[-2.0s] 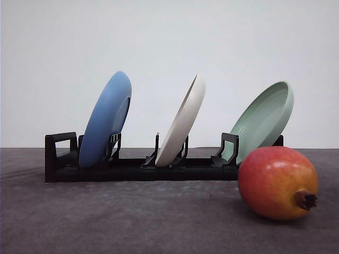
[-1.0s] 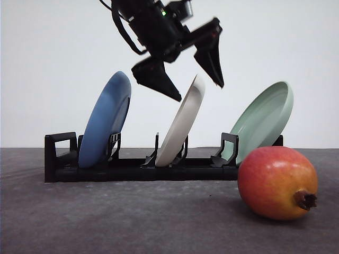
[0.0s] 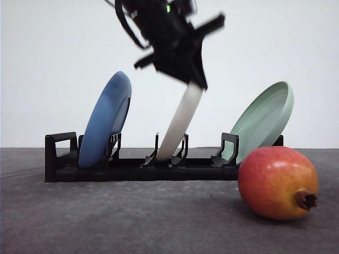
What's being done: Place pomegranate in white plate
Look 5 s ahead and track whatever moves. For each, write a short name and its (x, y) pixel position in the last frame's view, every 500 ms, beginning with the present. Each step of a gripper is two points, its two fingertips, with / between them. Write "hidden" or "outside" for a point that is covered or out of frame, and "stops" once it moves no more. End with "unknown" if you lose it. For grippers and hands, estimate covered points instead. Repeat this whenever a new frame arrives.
white plate: (181, 115) (145, 35) (110, 34) (107, 141) (110, 181) (113, 200) (115, 214) stops
red pomegranate: (278, 183) (278, 183) (278, 183) (278, 183) (278, 183) (278, 183) (278, 183) (278, 183) (267, 177) (214, 147) (161, 117)
robot's left gripper: (210, 94)/(210, 94) outside outside (167, 141)/(167, 141) (174, 238)/(175, 240) (165, 185)/(222, 224) outside outside outside outside outside
robot's right gripper: outside outside outside outside outside outside outside/(311, 47) (256, 114)/(301, 138) (245, 185)/(293, 200) (253, 185)/(286, 196) (135, 122)/(167, 136)

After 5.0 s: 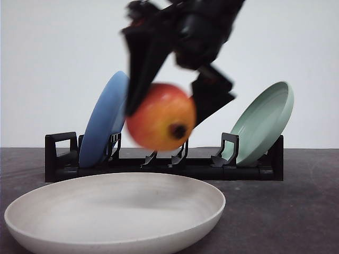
red pomegranate: (161, 117) (132, 184) stops
robot's right gripper: (135, 122)/(167, 136) (96, 202)/(137, 208) (88, 199)/(148, 208) outside/(237, 30) outside outside outside stops

